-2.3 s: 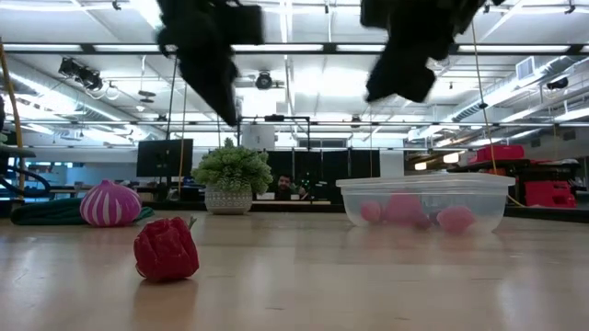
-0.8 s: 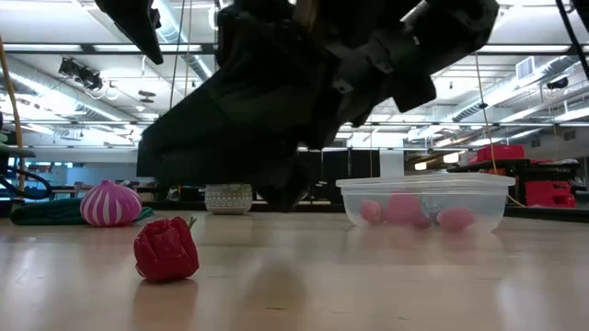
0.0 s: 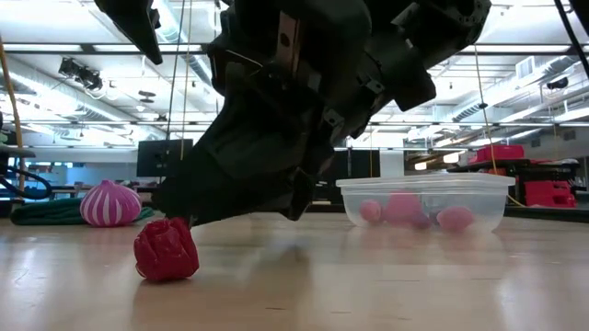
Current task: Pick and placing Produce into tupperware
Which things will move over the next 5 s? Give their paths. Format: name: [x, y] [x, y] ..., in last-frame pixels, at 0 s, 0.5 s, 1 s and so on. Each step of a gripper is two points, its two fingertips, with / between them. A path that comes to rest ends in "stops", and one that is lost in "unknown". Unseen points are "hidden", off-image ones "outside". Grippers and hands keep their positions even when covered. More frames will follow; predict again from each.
red bell pepper: [167, 249] [167, 249] [173, 249] [265, 237] [356, 224] [430, 215] stops
robot's left gripper: [158, 63]/[157, 61] [158, 63]/[157, 61] [158, 63]/[157, 61] [158, 63]/[157, 61] [158, 63]/[157, 61] [158, 63]/[157, 61] [158, 63]/[157, 62] [134, 71]/[133, 69] [61, 144]/[57, 143] [69, 152]/[46, 150] [117, 156]/[80, 156]
robot's right gripper: [157, 198]/[168, 216] [171, 218]/[183, 234] [177, 225]/[177, 226] [237, 124]/[237, 124] [401, 124]/[401, 124] [429, 185]/[430, 184] [415, 164]/[423, 160] [335, 47]/[344, 54] [308, 46]/[316, 53] [307, 57]/[315, 62] [307, 57]/[315, 63]

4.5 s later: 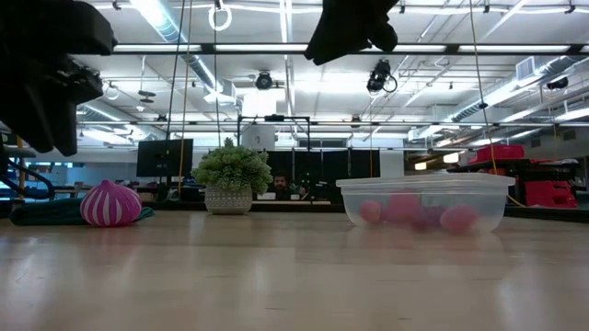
purple striped onion: [110, 204] [110, 204] [104, 203] [104, 202] [127, 181] [224, 95] [321, 66] [373, 123] [379, 168] [370, 180] [369, 179]
robot's left gripper: [69, 152]/[46, 150] [117, 156]/[80, 156] [124, 191]/[86, 202] [121, 213]/[82, 230] [119, 213]/[88, 227] [246, 114]/[230, 120] [339, 69]/[342, 60] [397, 139]/[408, 135] [403, 174]/[414, 173] [393, 149]/[404, 145] [248, 85]/[240, 70]
robot's right gripper: [307, 57]/[315, 62] [307, 57]/[315, 63] [306, 56]/[314, 62] [306, 55]/[314, 61] [306, 55]/[314, 61] [341, 72]/[348, 77] [439, 51]/[446, 60] [441, 45]/[447, 54] stops

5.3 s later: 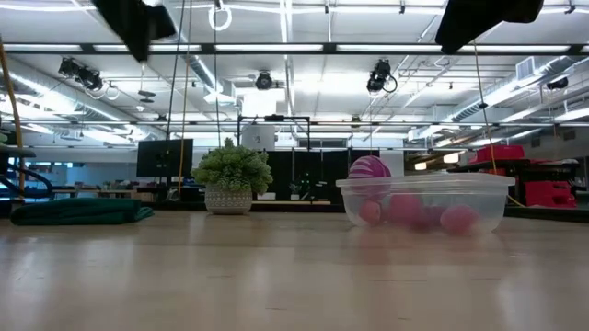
pink dragon fruit: hidden hidden hidden [7, 204] [35, 205] [71, 204] [111, 200] [120, 205] [137, 197] [157, 184] [178, 171]
robot's left gripper: [143, 62]/[121, 34] [34, 98]/outside outside outside outside [45, 219]/[39, 211] [97, 208]/[83, 199] [130, 205]/[105, 199] [151, 213]/[134, 209] [151, 227]/[135, 226] [204, 194]/[195, 183]
robot's right gripper: [440, 44]/[445, 52] [437, 42]/[443, 51] [435, 42]/[440, 50] [411, 63]/[416, 67] [403, 70]/[410, 74] stops

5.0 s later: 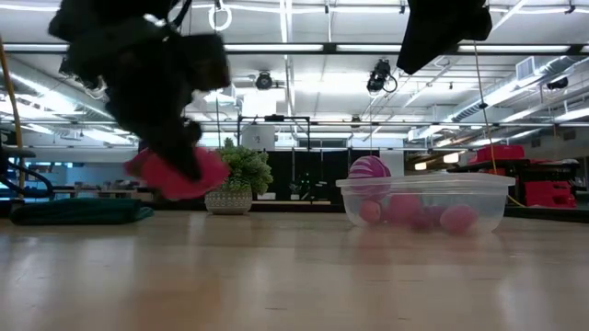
pink dragon fruit: [178, 171] [308, 85] [400, 109] [429, 171] [429, 203] stops
robot's left gripper: [204, 194]/[195, 183] [345, 65]/[355, 44] [425, 112]/[442, 93] [452, 163]/[474, 153] [438, 62]/[454, 44] outside outside [114, 32]/[107, 7] [133, 70]/[126, 48] [129, 62]/[120, 39] [126, 62]/[117, 39]
robot's right gripper: [401, 68]/[407, 73] [405, 70]/[411, 74] [490, 50]/[497, 57] [491, 45]/[497, 53] [490, 44]/[495, 52] [480, 41]/[476, 46] [374, 75]/[380, 75] [411, 48]/[413, 56] [446, 67]/[445, 76] [453, 85]/[452, 94] [452, 92]/[453, 99]

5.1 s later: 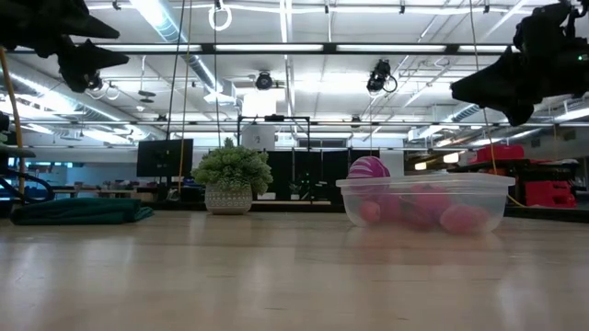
robot's left gripper: [127, 62]/[119, 39] [157, 92]/[149, 73] [158, 93]/[149, 77] [159, 79]/[150, 65] stops

